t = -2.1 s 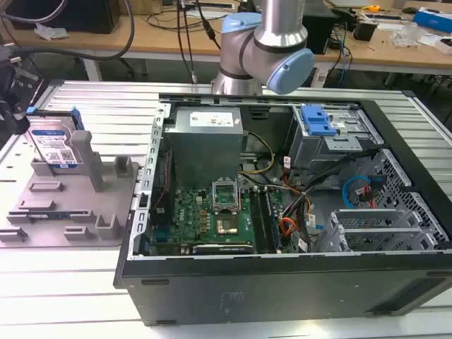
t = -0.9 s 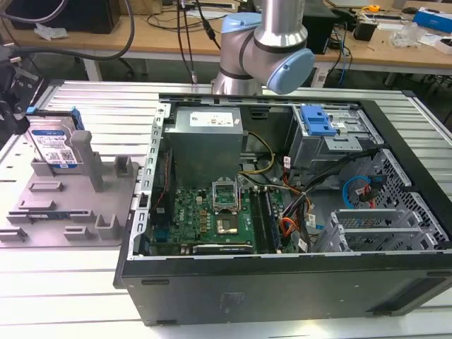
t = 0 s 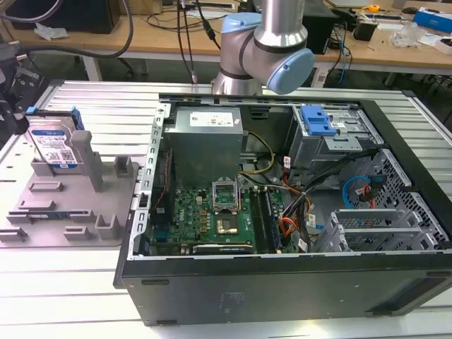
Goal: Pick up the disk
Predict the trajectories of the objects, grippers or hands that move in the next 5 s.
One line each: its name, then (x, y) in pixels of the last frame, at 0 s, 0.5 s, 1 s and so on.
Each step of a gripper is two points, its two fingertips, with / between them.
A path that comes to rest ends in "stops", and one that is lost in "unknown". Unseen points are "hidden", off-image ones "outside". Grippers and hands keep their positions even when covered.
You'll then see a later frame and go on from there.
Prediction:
black two-finger gripper: (23, 131)/(0, 133) (22, 132)/(0, 136) (28, 130)/(0, 138) (36, 127)/(0, 139) (37, 125)/(0, 141) (37, 124)/(0, 142) (37, 123)/(0, 143) (35, 123)/(3, 144) (34, 122)/(5, 144) (32, 122)/(8, 145) (30, 122)/(11, 145)

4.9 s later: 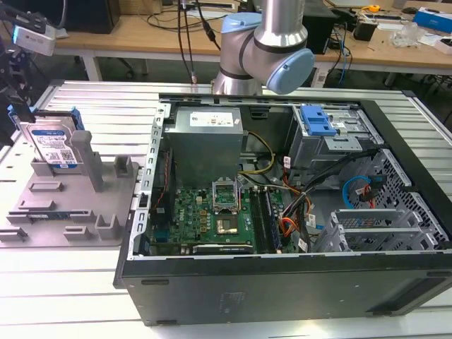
black two-finger gripper: (31, 122)/(9, 145) (30, 123)/(11, 146) (28, 122)/(11, 145) (25, 119)/(8, 141) (23, 115)/(6, 137) (20, 112)/(3, 133) (17, 109)/(1, 129) stops

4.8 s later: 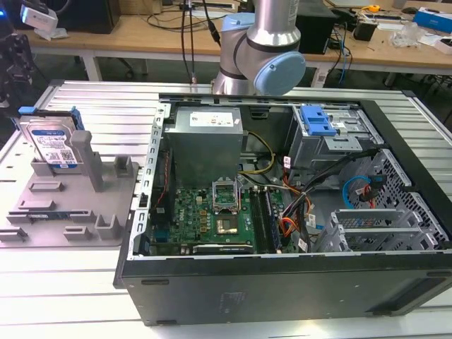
black two-finger gripper: (18, 109)/(0, 129) (20, 110)/(4, 127) (22, 110)/(9, 125) (24, 109)/(15, 121) (29, 111)/(18, 124) (34, 112)/(21, 127) (36, 113)/(23, 129) (37, 114)/(24, 130) (37, 115)/(24, 131) stops

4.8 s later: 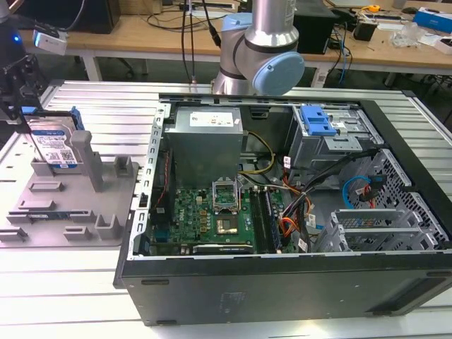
black two-finger gripper: (37, 117)/(25, 133) (37, 119)/(26, 133) (36, 120)/(27, 133) (35, 122)/(28, 133) stops

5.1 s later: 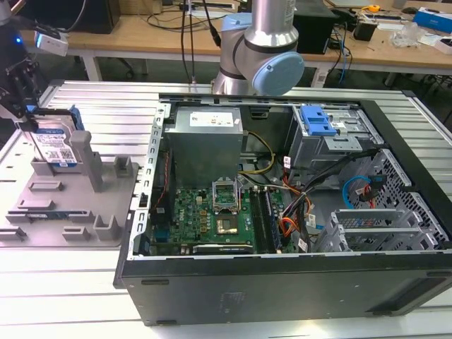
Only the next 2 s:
hard disk in blue caddy: (52, 139) (47, 127) (43, 115) (39, 103) (35, 91)
black two-finger gripper: (33, 124)/(31, 131) (26, 107)/(24, 114) (19, 91)/(16, 98) (12, 75)/(9, 82) (4, 59)/(1, 65)

